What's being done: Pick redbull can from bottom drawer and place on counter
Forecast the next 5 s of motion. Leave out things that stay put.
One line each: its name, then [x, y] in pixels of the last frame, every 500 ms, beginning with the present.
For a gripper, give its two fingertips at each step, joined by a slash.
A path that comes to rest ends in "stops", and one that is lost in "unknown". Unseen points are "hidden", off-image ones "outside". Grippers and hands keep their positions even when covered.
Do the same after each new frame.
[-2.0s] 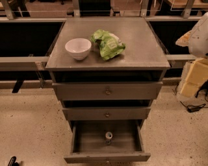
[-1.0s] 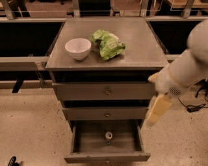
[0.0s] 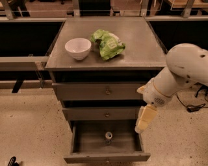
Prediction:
robot gripper: [137, 132]/[137, 90] [132, 145]/[130, 105] [127, 150]/[128, 109] [124, 149]/[127, 111] [118, 150]/[123, 114] [111, 153]/[117, 119] [106, 154]/[113, 121] [104, 151]/[110, 118] [102, 152]/[108, 121] [100, 153]/[106, 123] [100, 153]/[106, 123]

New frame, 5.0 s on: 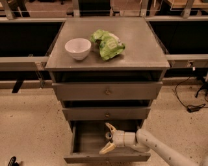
robot gripper: [100, 153]/[106, 123] [100, 153]/[108, 125] [100, 154]/[112, 128] [99, 151]/[112, 127] [99, 150]/[112, 126] [100, 149]/[113, 126] [101, 148]/[114, 125] [101, 144]/[112, 126] [102, 141]/[110, 128] [103, 140]/[110, 129] [105, 139]/[110, 130]

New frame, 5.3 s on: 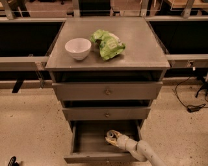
Red Bull can: [109, 137] [109, 139] [108, 143] [108, 143] [108, 144] [109, 143] [109, 143] [110, 143] [114, 143] [119, 140] [126, 131]
robot gripper: [106, 138]/[110, 131] [105, 140]/[110, 132] [105, 144]/[109, 135] [104, 145]/[108, 136] [104, 146]/[108, 136] [105, 145]/[108, 135] [106, 145]/[108, 136] [107, 146]/[109, 135] [110, 145]/[113, 134] [115, 143]/[117, 130] [122, 134]/[124, 121]

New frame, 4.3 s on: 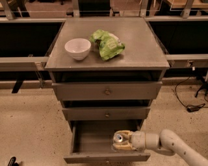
Red Bull can: [117, 143] [123, 134] [130, 125] [132, 118] [138, 99] [141, 77] [149, 55] [156, 40] [155, 45] [153, 49] [153, 49]
robot gripper: [113, 145]/[115, 133] [120, 137]/[122, 124] [126, 129]/[128, 115] [128, 122]/[130, 107] [133, 102]/[135, 87] [137, 77]/[139, 64] [144, 53]/[147, 41] [151, 37]/[155, 26] [149, 40]/[154, 31] [148, 43]/[153, 36] [148, 43]/[154, 36]

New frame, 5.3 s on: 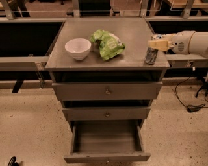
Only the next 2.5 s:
robot gripper: [148, 43]/[154, 37] [147, 44]/[158, 36] [145, 50]/[169, 34] [146, 51]/[170, 34] [156, 50]/[181, 29] [165, 48]/[192, 26]

